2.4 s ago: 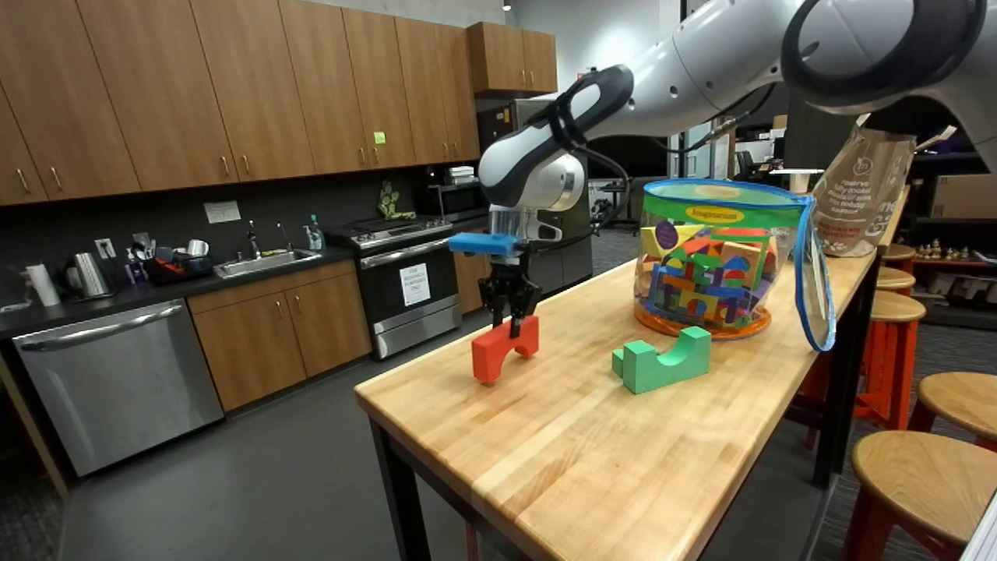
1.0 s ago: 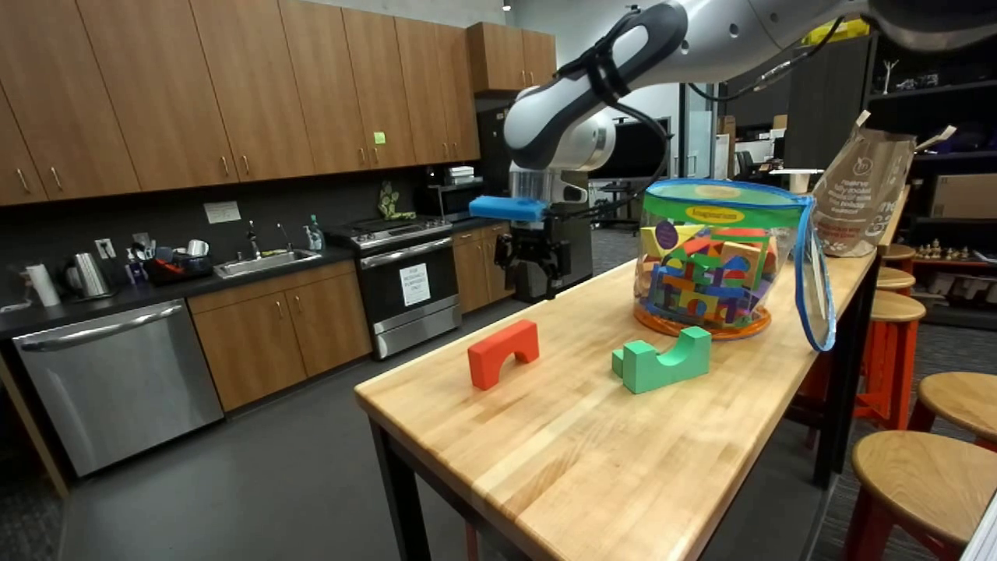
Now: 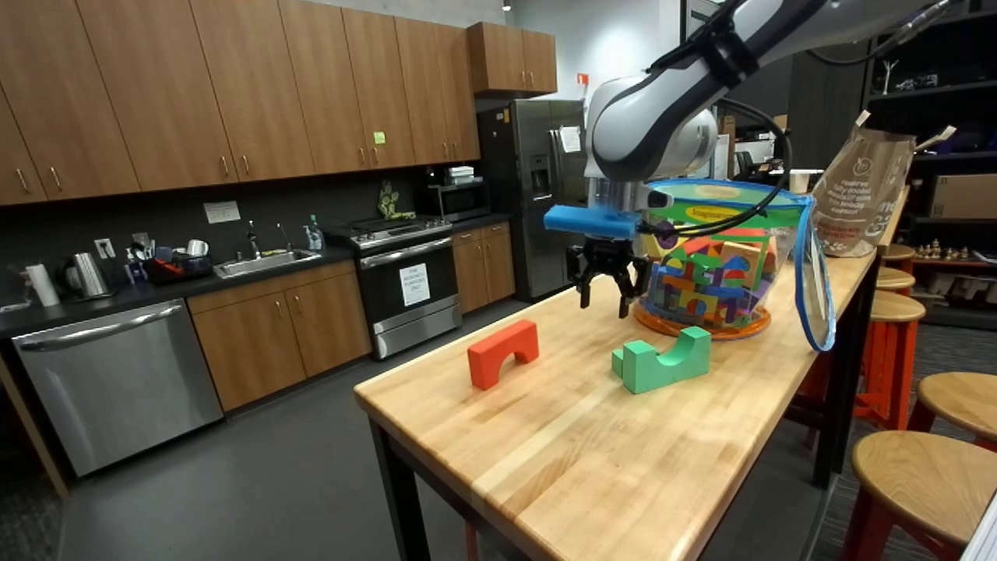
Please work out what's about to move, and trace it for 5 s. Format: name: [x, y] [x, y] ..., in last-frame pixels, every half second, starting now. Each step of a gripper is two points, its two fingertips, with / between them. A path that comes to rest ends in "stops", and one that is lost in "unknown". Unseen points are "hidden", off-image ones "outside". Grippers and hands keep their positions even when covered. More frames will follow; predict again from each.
green arch block: [667, 362] [667, 362] [667, 362] [667, 362] [676, 362] [688, 381] stops
gripper: [623, 318]/[586, 309] [625, 336]/[615, 334] [627, 343]/[627, 343] [635, 351]/[635, 351] [646, 362]/[645, 362] [671, 390]/[670, 390] [671, 390]/[670, 390] [663, 375]/[663, 375] [654, 376]/[653, 376] [651, 386]/[651, 386] [648, 391]/[647, 391]

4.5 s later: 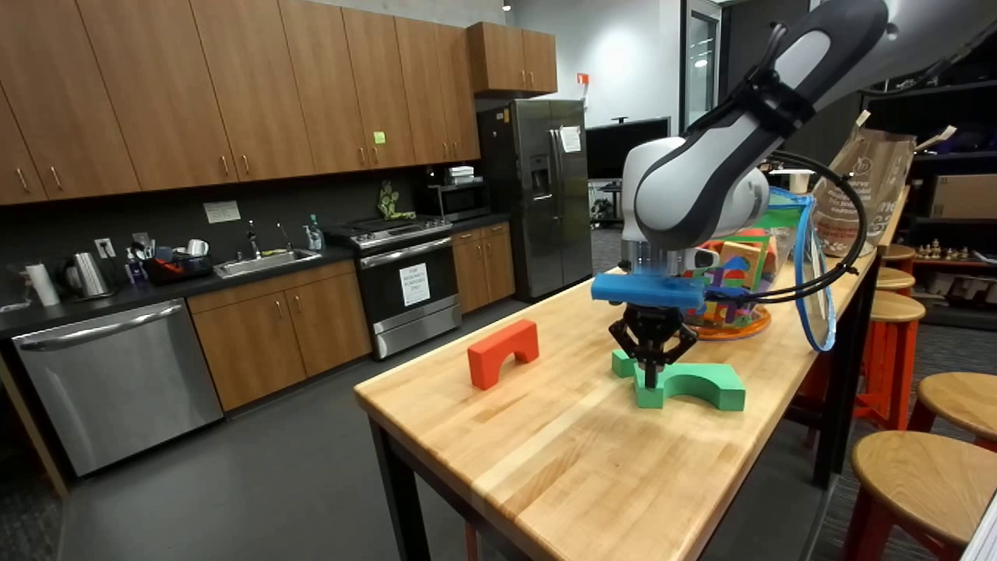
gripper: [651, 387]/[651, 387] [647, 391]/[647, 391] [653, 422]/[652, 422] [656, 429]/[655, 429] [648, 410]/[647, 409] [648, 383]/[647, 383] [647, 380]/[647, 380] [651, 390]/[651, 390] [648, 402]/[648, 402] [656, 430]/[655, 430] [648, 418]/[647, 418]

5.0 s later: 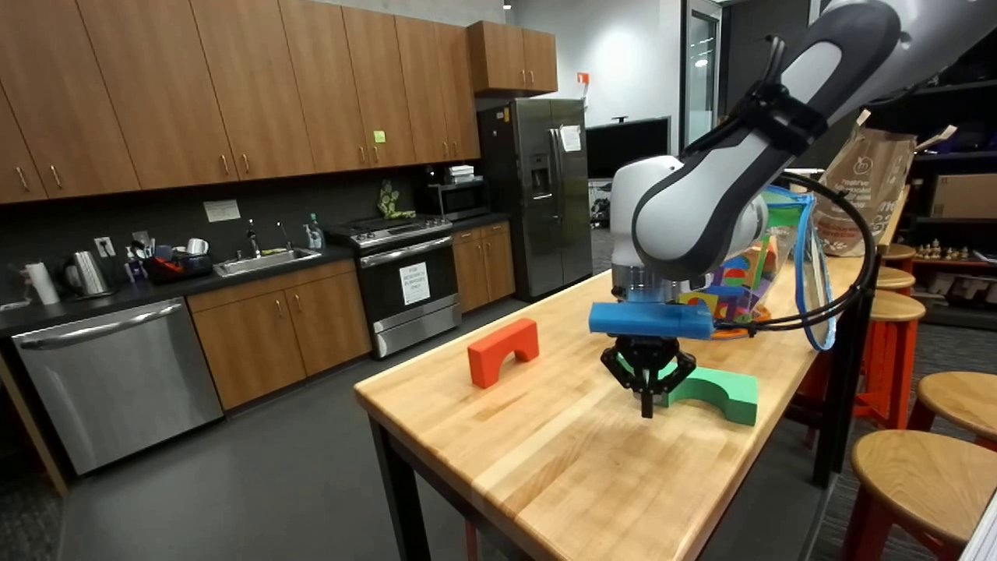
gripper: [648, 418]/[647, 418] [654, 389]/[654, 389] [655, 382]/[655, 382] [657, 386]/[657, 386] [651, 398]/[651, 398] [654, 426]/[653, 426] [650, 416]/[649, 416] [675, 400]/[662, 397] [710, 391]/[665, 378] [719, 378]/[661, 359] [722, 386]/[664, 368]

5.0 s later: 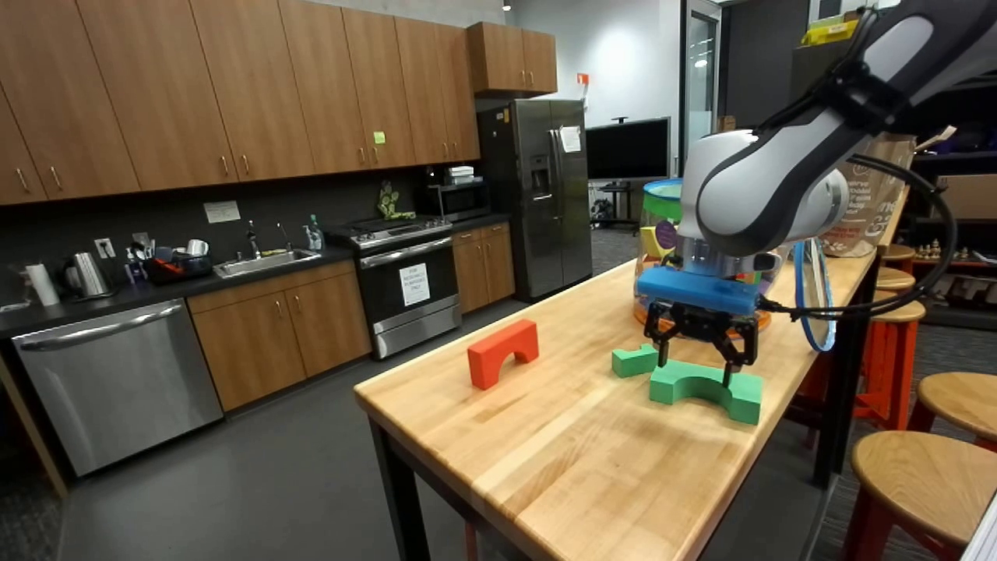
green arch block: [706, 390] [707, 390] [711, 389] [726, 387] stops
gripper: [722, 386]/[664, 368] [728, 399]/[669, 382] [733, 397]/[673, 382] [750, 391]/[689, 379] [736, 380]/[677, 366] [736, 362]/[677, 354] [751, 357]/[697, 362] [761, 341]/[725, 358] [758, 339]/[740, 360] [754, 356]/[746, 379] [743, 363]/[735, 384]

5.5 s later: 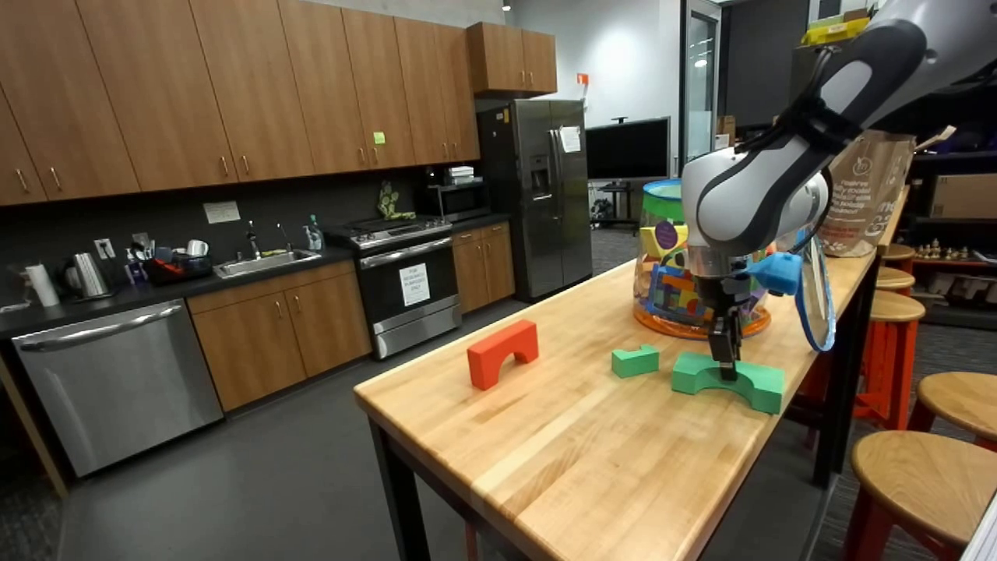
green arch block: [728, 380] [714, 366] [711, 344] [719, 342] [729, 343] [721, 346] [718, 352] [717, 354] stops
gripper: [734, 370]/[730, 381] [722, 356]/[716, 368] [718, 329]/[710, 344] [732, 317]/[723, 334] [738, 323]/[729, 341] [728, 326]/[719, 345] [726, 329]/[717, 348] [723, 331]/[715, 351] stops

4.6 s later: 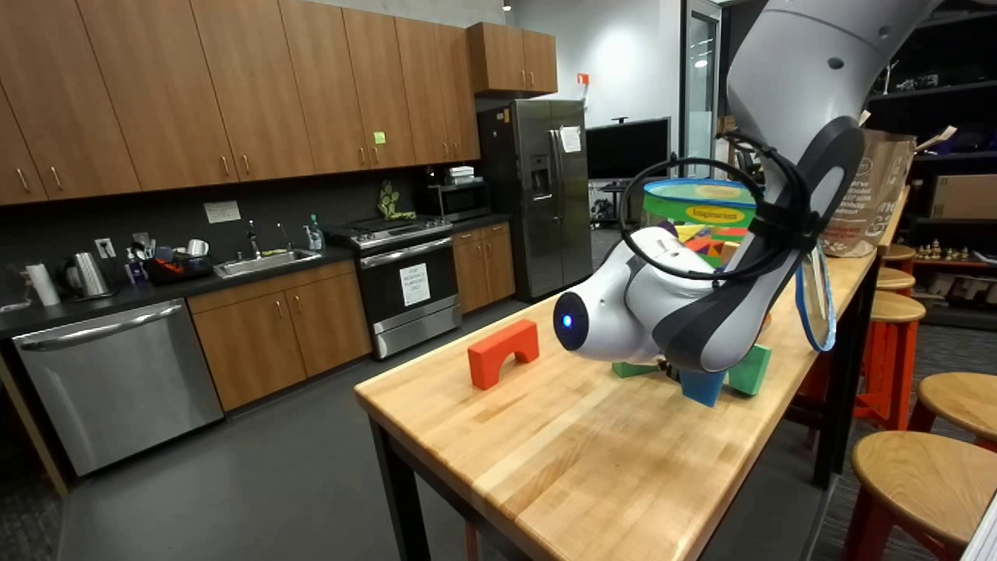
gripper: [722, 334]/[715, 354] [722, 336]/[715, 357] [719, 342]/[709, 374] [713, 335]/[695, 383] [707, 331]/[681, 377] [701, 311]/[667, 350] [705, 326]/[675, 359] [720, 345]/[701, 373] [734, 343]/[720, 367] [738, 345]/[724, 370] [731, 357]/[720, 375]

